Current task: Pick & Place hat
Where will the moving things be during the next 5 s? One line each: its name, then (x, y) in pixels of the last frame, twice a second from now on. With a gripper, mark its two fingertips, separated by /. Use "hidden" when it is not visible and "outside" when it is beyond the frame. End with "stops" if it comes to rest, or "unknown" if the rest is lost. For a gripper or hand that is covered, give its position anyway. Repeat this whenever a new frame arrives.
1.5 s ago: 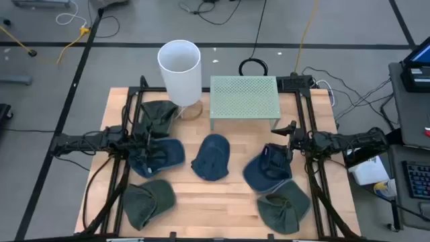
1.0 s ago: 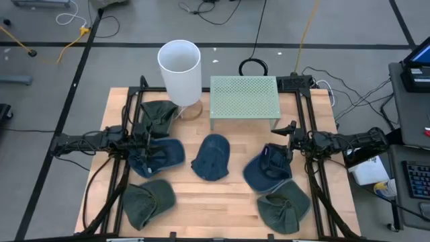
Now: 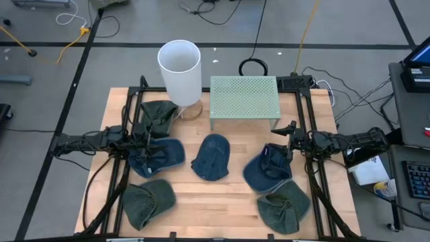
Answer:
robot's right gripper: (268, 144)/(270, 133) (269, 140)/(271, 129) (271, 137)/(273, 126) (268, 137)/(271, 124) (266, 161)/(266, 148) (281, 183)/(276, 169) (309, 206)/(300, 190) (309, 220)/(299, 205) (307, 225)/(299, 210) (305, 223)/(300, 208) (306, 213)/(302, 199)

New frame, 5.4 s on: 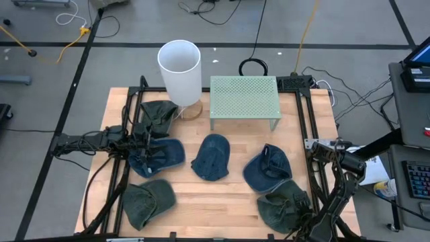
green baseball cap: (283, 207) (287, 204) (288, 209) (274, 198) (261, 161) (241, 148) (232, 149) (240, 148) (252, 139) (251, 124) (253, 118)
robot's left gripper: (169, 136)/(168, 146) (169, 136)/(168, 146) (169, 136)/(168, 146) (169, 136)/(168, 146) (169, 136)/(168, 146) (168, 137)/(164, 147) (166, 136)/(161, 146) (187, 145)/(181, 159) (215, 140)/(209, 150) (230, 127)/(224, 137) (227, 124)/(225, 128)
robot's right gripper: (306, 210)/(303, 202) (311, 210)/(310, 210) (317, 217)/(317, 217) (303, 211)/(302, 211) (275, 182)/(275, 181) (252, 173)/(252, 173) (244, 176)/(244, 176) (256, 168)/(256, 168) (259, 155)/(259, 155) (254, 139)/(254, 139) (255, 136)/(255, 136)

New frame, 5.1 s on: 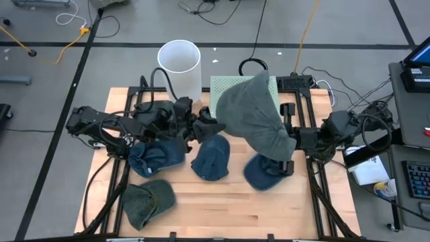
green baseball cap: (254, 118) (259, 108) (239, 102) (228, 106) (233, 110) (233, 117) (233, 121) (233, 110) (233, 98) (231, 92) (228, 93)
robot's left gripper: (227, 125)/(225, 127) (222, 126)/(222, 126) (204, 117)/(204, 117) (195, 117)/(195, 118) (199, 120)/(199, 120) (200, 120)/(200, 120) (202, 117)/(201, 125) (194, 130)/(195, 142) (194, 135)/(193, 148) stops
robot's right gripper: (255, 136)/(255, 136) (255, 137)/(255, 129) (268, 138)/(266, 125) (279, 113)/(275, 109) (264, 121)/(258, 117) (263, 123)/(262, 123) (274, 117)/(274, 117) (269, 104)/(268, 104) (247, 79)/(247, 80) (234, 68)/(234, 68) (226, 73)/(226, 73)

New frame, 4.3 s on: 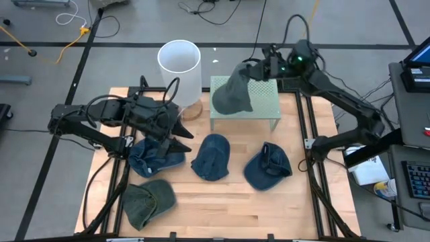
green baseball cap: (232, 91) (229, 93) (226, 94) (222, 95) (225, 95) stops
robot's left gripper: (193, 138)/(191, 150) (193, 138)/(191, 150) (193, 137)/(191, 151) (193, 137)/(191, 150) (194, 136)/(192, 149) (194, 136)/(192, 149) (187, 145)/(187, 154) (162, 147)/(170, 152) (156, 124)/(167, 128) (158, 130)/(168, 133) (164, 129)/(173, 132)
robot's right gripper: (239, 70)/(239, 70) (226, 72)/(226, 72) (228, 77)/(228, 77) (235, 80)/(236, 80) (242, 81)/(242, 81) (245, 80)/(251, 81) (258, 95)/(264, 91) (259, 119)/(261, 112) (257, 122)/(256, 114) (256, 124)/(256, 114) (255, 119)/(254, 109)

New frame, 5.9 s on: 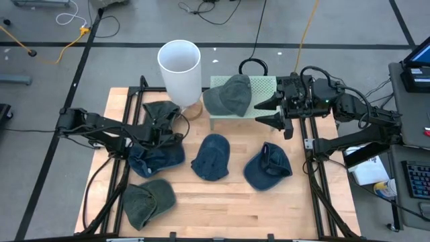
dark green baseball cap: (158, 120) (159, 121) (160, 123) (173, 144) (197, 159) (216, 146) (222, 132) (223, 125) (224, 118) (247, 123) (275, 130)
robot's left gripper: (170, 131)/(170, 131) (165, 129)/(165, 129) (160, 130)/(160, 130) (163, 148)/(163, 148) (178, 164)/(178, 164) (188, 143)/(188, 143) (189, 117)/(189, 117) (189, 116)/(188, 116) (189, 116)/(189, 116) (191, 112)/(190, 112) (193, 104)/(192, 106)
robot's right gripper: (255, 118)/(254, 108) (255, 118)/(254, 107) (255, 118)/(254, 107) (255, 118)/(254, 108) (257, 119)/(255, 111) (268, 124)/(261, 111) (277, 115)/(270, 104) (257, 122)/(250, 111) (264, 129)/(256, 121) (261, 123)/(260, 123) (271, 112)/(270, 111)

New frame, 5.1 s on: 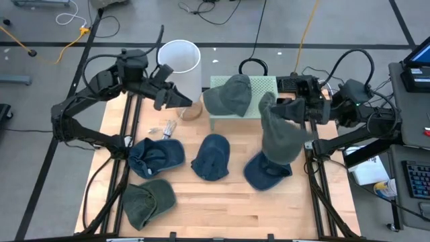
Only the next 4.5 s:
dark green baseball cap: (281, 132) (253, 107) (225, 83) (221, 83) (224, 88) (226, 90) stops
robot's left gripper: (192, 104)/(191, 106) (183, 107)/(182, 109) (172, 106)/(171, 109) (172, 107)/(171, 110) (172, 108)/(171, 110) (173, 106)/(172, 109) (175, 105)/(174, 108) (175, 105)/(174, 108) (174, 108)/(173, 110) (154, 130)/(157, 132)
robot's right gripper: (271, 109)/(270, 109) (247, 89)/(246, 89) (228, 57)/(228, 58) (220, 58)/(220, 59) (224, 67)/(224, 68) (231, 72)/(231, 72) (236, 82)/(236, 82) (237, 83)/(240, 84) (250, 74)/(258, 75) (261, 76)/(267, 74)

